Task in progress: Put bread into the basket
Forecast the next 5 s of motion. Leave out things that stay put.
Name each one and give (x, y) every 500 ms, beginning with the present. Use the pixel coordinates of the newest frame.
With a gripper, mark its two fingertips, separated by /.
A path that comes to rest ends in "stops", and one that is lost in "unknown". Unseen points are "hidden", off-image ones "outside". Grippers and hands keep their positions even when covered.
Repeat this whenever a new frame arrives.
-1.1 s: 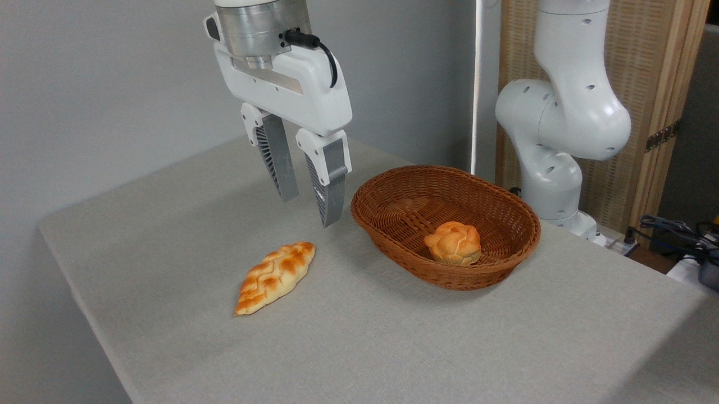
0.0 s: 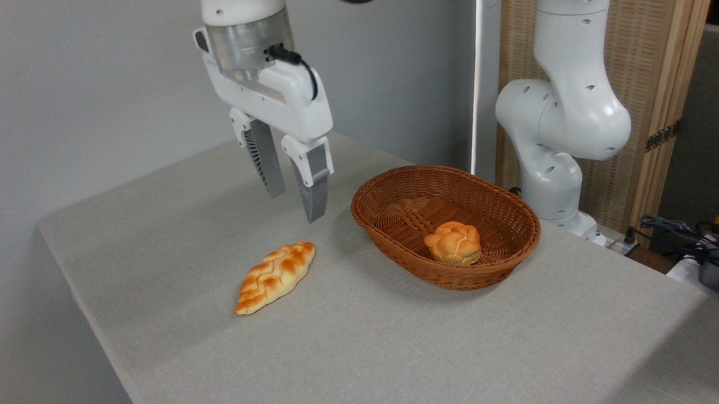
long braided bread: (275, 277) (275, 277) (275, 277) (275, 277) (275, 277) (275, 277) (275, 277) (273, 264) (319, 236) (377, 206) (417, 201)
robot gripper: (276, 196)/(313, 221) (260, 228)/(297, 248) (259, 251)/(296, 268) (262, 260)/(297, 276) (265, 264)/(298, 280) (268, 268)/(300, 285) (272, 271)/(298, 285) (271, 255)/(296, 269) (318, 229)/(339, 241) (377, 200)/(394, 212) (414, 186)/(430, 199)

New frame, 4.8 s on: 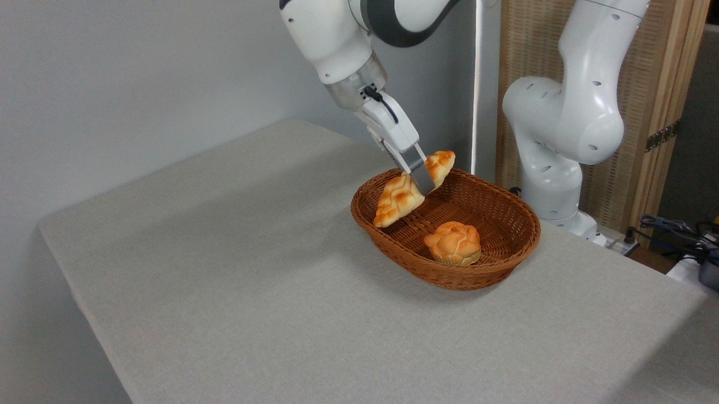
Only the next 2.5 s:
long braided bread: (412, 189) (424, 219) stops
robot gripper: (412, 183)/(427, 194) (416, 191)/(435, 206) (374, 165)/(397, 186) (307, 166)/(338, 191) (272, 169)/(307, 196) (282, 175)/(318, 200)

